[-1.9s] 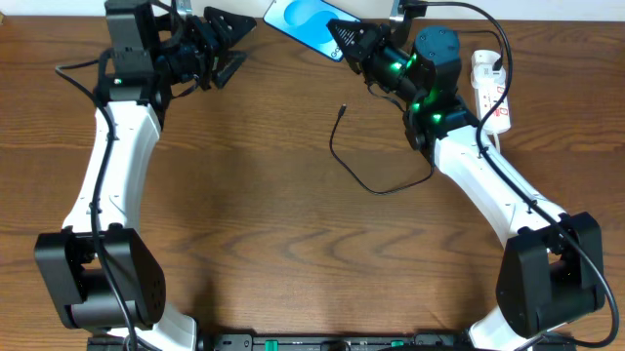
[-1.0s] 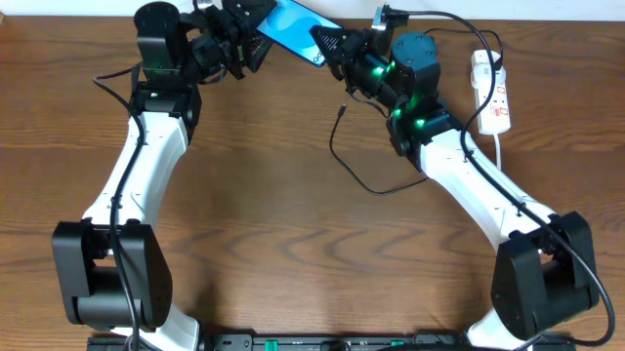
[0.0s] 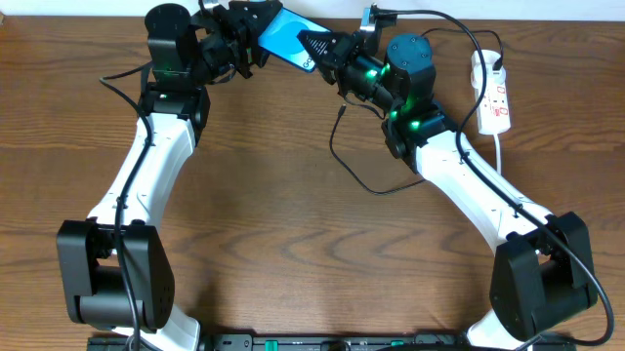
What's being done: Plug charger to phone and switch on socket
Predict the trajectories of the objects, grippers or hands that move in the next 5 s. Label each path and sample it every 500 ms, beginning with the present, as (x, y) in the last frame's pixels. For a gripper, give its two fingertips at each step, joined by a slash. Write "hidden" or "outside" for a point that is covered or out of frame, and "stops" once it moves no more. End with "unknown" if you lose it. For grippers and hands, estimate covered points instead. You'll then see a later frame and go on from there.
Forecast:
blue Galaxy smartphone: (288, 35) (286, 31) (277, 32) (258, 34) (263, 51) (254, 56) stops
robot's left gripper: (283, 22)/(282, 5) (281, 14)/(281, 10) (274, 10)/(274, 9) (249, 16)/(249, 14) (265, 36)/(265, 34) (251, 39)/(251, 38) stops
robot's right gripper: (301, 38)/(301, 38) (301, 37)/(301, 37) (296, 42)/(301, 51) (336, 28)/(346, 40) (343, 64)/(356, 69) (330, 88)/(340, 90) (337, 101)/(345, 103) (337, 112)/(345, 114) (337, 116)/(342, 117) (328, 122)/(328, 122) (334, 122)/(334, 122)

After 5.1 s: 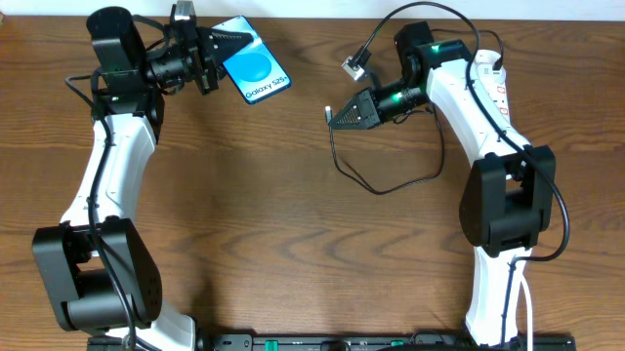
blue Galaxy smartphone: (251, 59) (249, 73) (253, 90) stops
robot's left gripper: (253, 42)/(252, 40) (258, 52)/(258, 52) (262, 72)/(262, 71) stops
robot's right gripper: (333, 124)/(333, 124) (330, 130)/(330, 130) (322, 151)/(322, 151) (322, 155)/(333, 153) (324, 154)/(336, 152) (325, 153)/(338, 151) (319, 155)/(330, 153) (321, 161)/(334, 159) (329, 161)/(329, 161) (328, 163)/(328, 163) (323, 161)/(323, 161)

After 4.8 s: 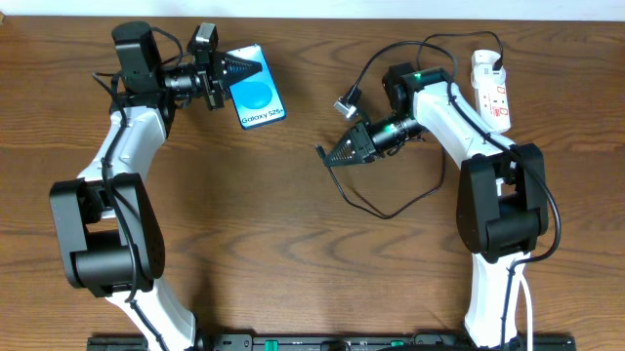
blue Galaxy smartphone: (255, 87) (257, 90) (265, 93) stops
black charger cable: (409, 128) (403, 128) (400, 129) (397, 128) (396, 125) stops
robot's left gripper: (261, 70)/(261, 69) (265, 73)/(265, 72) (273, 79)/(273, 78) stops
robot's right gripper: (326, 162)/(326, 162) (317, 164)/(317, 164) (311, 165)/(311, 165) (300, 174)/(300, 174) (298, 156)/(298, 156) (293, 160)/(293, 160) (292, 156)/(292, 156) stops

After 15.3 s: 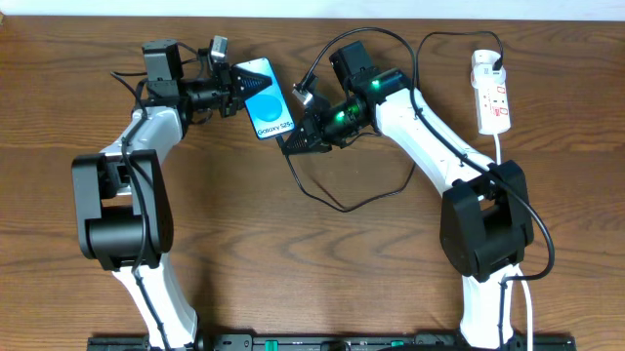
blue Galaxy smartphone: (265, 98) (269, 103) (279, 110) (290, 118) (300, 140) (304, 151) stops
black charger cable: (390, 123) (390, 126) (394, 131) (399, 134) (404, 142) stops
robot's left gripper: (272, 84)/(272, 83) (289, 96)/(289, 95) (284, 94)/(284, 93) (309, 110)/(310, 109) (306, 126)/(307, 125) (312, 142)/(313, 142) (307, 141)/(319, 133) (299, 141)/(317, 130) (289, 140)/(312, 130) (281, 138)/(308, 131) (250, 138)/(280, 133)
robot's right gripper: (284, 148)/(284, 148) (282, 137)/(282, 137) (285, 132)/(290, 133) (349, 97)/(359, 99) (346, 105)/(360, 106) (348, 106)/(362, 107) (348, 107)/(363, 107) stops

